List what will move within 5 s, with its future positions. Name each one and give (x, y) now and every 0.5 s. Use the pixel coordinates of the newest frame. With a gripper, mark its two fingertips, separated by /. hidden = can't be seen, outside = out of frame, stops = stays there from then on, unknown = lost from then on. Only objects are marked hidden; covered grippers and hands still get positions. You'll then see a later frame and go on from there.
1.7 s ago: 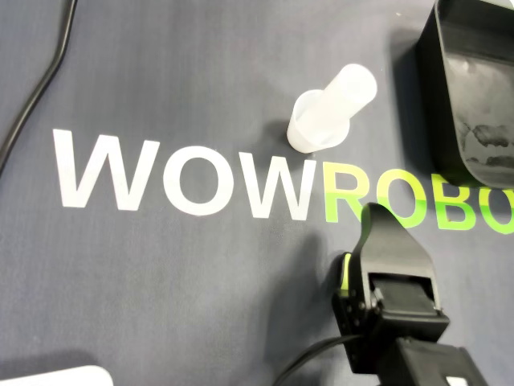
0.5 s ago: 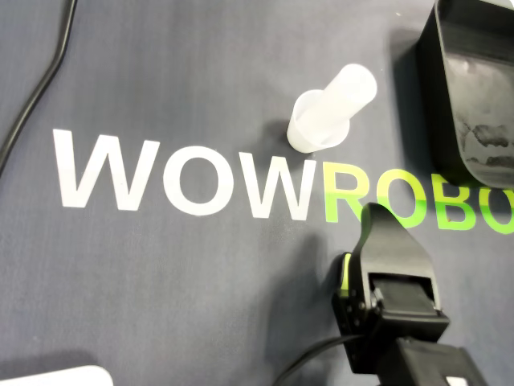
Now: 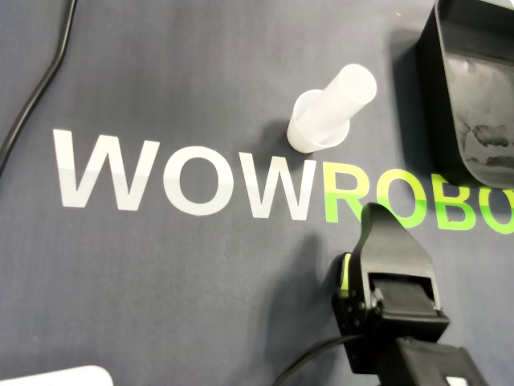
gripper: (353, 227)/(346, 255) (353, 227)/(346, 255) (353, 227)/(346, 255) (354, 227)/(346, 255) (380, 179)/(370, 208) (438, 84)/(445, 116) (428, 62)/(466, 78) (388, 55)/(426, 68) (343, 64)/(380, 72) (329, 55)/(367, 60) (316, 75)/(351, 78)

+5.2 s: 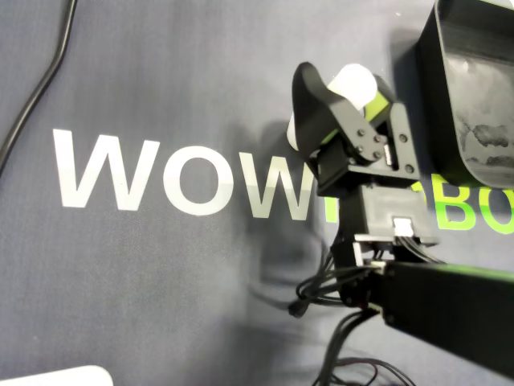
translucent white plastic tube: (337, 103) (337, 103) (341, 104) (341, 100) (401, 67) (500, 22) hidden hidden hidden hidden hidden
gripper: (311, 75)/(346, 78) (317, 73)/(340, 75) (323, 73)/(334, 74) (324, 70)/(330, 70) (374, 34)/(380, 35) outside outside outside outside outside outside

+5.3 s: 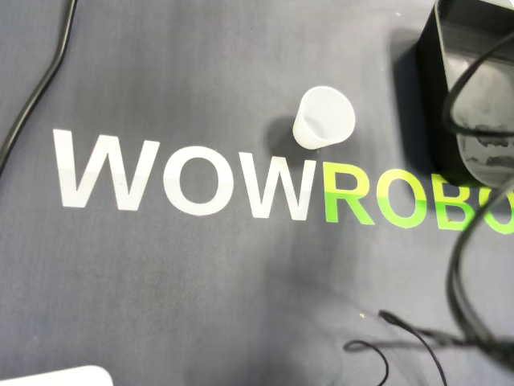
translucent white plastic tube: hidden (406, 2) (379, 47) (359, 63) (344, 90) (341, 96) stops
gripper: outside outside (347, 9)/(355, 9) (335, 38)/(342, 38) (317, 39)/(345, 38) outside (391, 144)/(383, 173) (345, 197)/(337, 224) (340, 214)/(334, 240) stops

